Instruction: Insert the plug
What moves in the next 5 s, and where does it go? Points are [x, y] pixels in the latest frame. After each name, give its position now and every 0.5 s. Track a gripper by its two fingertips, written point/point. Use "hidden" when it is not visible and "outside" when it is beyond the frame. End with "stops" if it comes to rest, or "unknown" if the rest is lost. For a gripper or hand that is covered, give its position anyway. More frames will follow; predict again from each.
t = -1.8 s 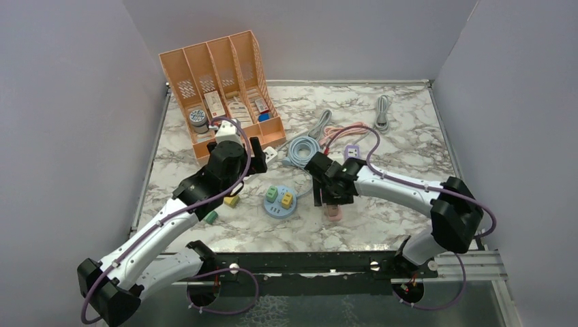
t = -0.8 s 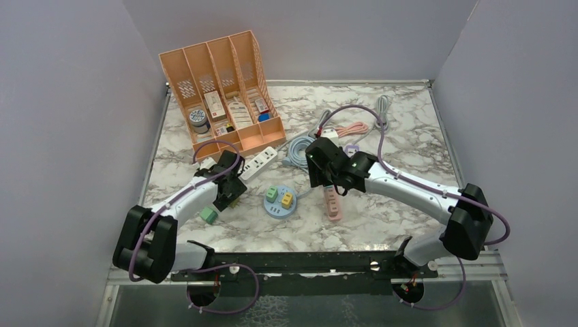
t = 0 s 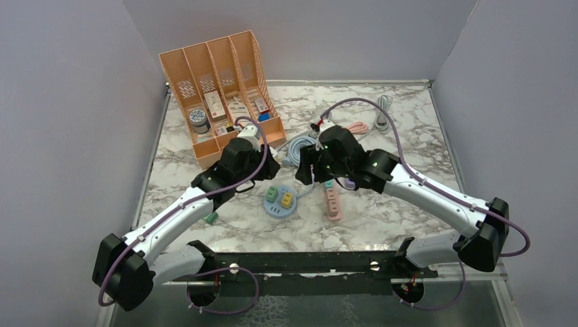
yellow plug: hidden [292, 165] [292, 169] [292, 173] hidden hidden hidden [357, 152] [356, 152] [355, 147] [354, 144]
robot's left gripper: [267, 165]/[278, 165] [293, 162]/[298, 173] [297, 165]/[299, 178] [296, 170]/[298, 183] [279, 155]/[293, 181] [238, 155]/[265, 160] [228, 169]/[255, 167] [230, 168]/[257, 168] stops
robot's right gripper: [297, 175]/[313, 170] [295, 169]/[309, 166] [296, 175]/[308, 174] [292, 176]/[297, 176] [307, 171]/[314, 171] [357, 151]/[364, 153] [359, 154]/[366, 154] [356, 150]/[363, 151] [355, 150]/[362, 151] [353, 148]/[359, 149] [351, 145]/[357, 145]

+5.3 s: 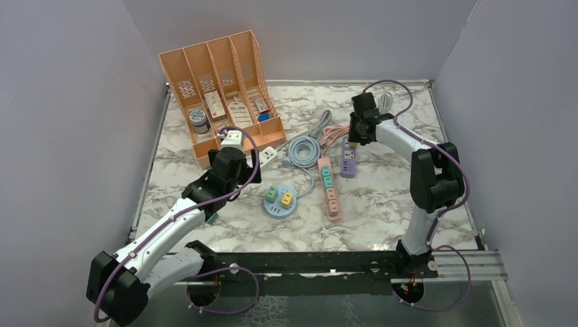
pink plug: hidden hidden hidden hidden hidden hidden hidden [323, 167] [320, 169] [315, 152] [313, 131]
robot's left gripper: [230, 166]/[257, 166] [224, 166]/[251, 164] [217, 168]/[237, 162] [226, 165]/[237, 164] [227, 168]/[237, 168] [238, 156]/[245, 156] [305, 160]/[309, 164] [322, 172]/[324, 178] [321, 174]/[323, 180] [318, 154]/[324, 171] [321, 129]/[325, 136]
robot's right gripper: [351, 142]/[357, 142] [349, 141]/[365, 143] [346, 148]/[359, 149] [347, 148]/[360, 149] [346, 150]/[358, 151] [340, 154]/[351, 154] [324, 155]/[331, 148] [326, 172]/[324, 160] [321, 172]/[320, 169] [319, 150]/[319, 147] [321, 128]/[321, 125]

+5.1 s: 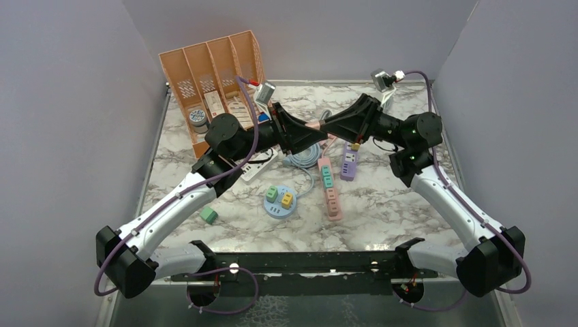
pink plug: [313, 127] [307, 133] [302, 137] hidden [267, 154] stops
robot's left gripper: [323, 130]/[326, 133] [322, 127]/[325, 130] [298, 142]/[303, 147] [269, 160]/[274, 164] [265, 153]/[270, 157] stops
robot's right gripper: [321, 126]/[320, 123] [322, 123]/[319, 117] [335, 120]/[343, 115] [352, 138]/[367, 141] [359, 141]/[375, 145] stops

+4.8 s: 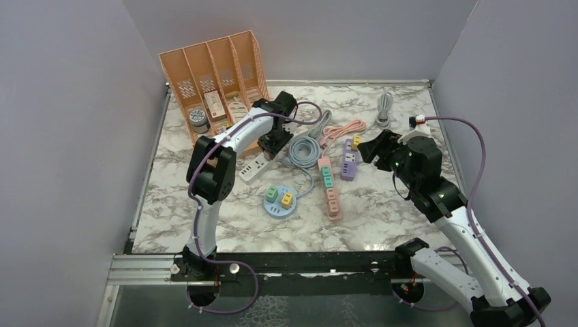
robot's left gripper: [266, 154]/[272, 157] [267, 153]/[271, 158] [270, 151]/[274, 156] [269, 154]/[274, 158] [269, 153]/[274, 157] [268, 146]/[277, 152] [270, 149]/[275, 153] [270, 151]/[275, 155] [271, 149]/[276, 153] [257, 138]/[273, 144] [211, 192]/[235, 185]

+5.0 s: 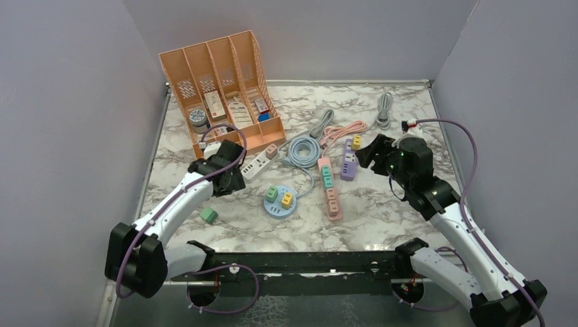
green plug: [209, 215] [209, 215] [227, 196] [245, 177] [256, 165] hidden hidden hidden [316, 137] [312, 141] [310, 139]
robot's left gripper: [210, 195]/[234, 187] [199, 212]/[217, 197] [204, 216]/[212, 208] [221, 174]/[228, 165] [278, 158]/[284, 149] [317, 154]/[323, 145] [320, 153]/[325, 144] [315, 149]/[332, 134] [305, 122]/[316, 121] [308, 134]/[312, 136] [309, 137]/[313, 139]
robot's right gripper: [358, 151]/[375, 156] [360, 156]/[376, 160] [361, 156]/[377, 160] [343, 159]/[357, 160] [320, 162]/[331, 160] [316, 157]/[327, 154] [318, 152]/[324, 151] [322, 142]/[327, 140] [318, 144]/[320, 141] [314, 148]/[314, 144] [312, 144]/[311, 141]

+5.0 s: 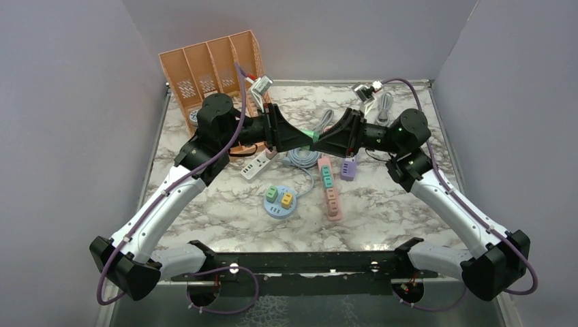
green plug: [310, 139] [302, 137] [295, 135] hidden hidden hidden hidden hidden hidden hidden hidden
robot's left gripper: [309, 137]/[313, 139] [309, 138]/[312, 140] [286, 132]/[292, 134] [263, 157]/[269, 160] [257, 156]/[262, 160] [255, 156]/[260, 160] [260, 154]/[265, 158] [259, 156]/[264, 160] stops
robot's right gripper: [312, 144]/[311, 141] [310, 145]/[309, 141] [316, 146]/[323, 141] [326, 150]/[337, 148] [344, 151]/[358, 151] [361, 156]/[377, 158] [360, 158]/[376, 160] stops

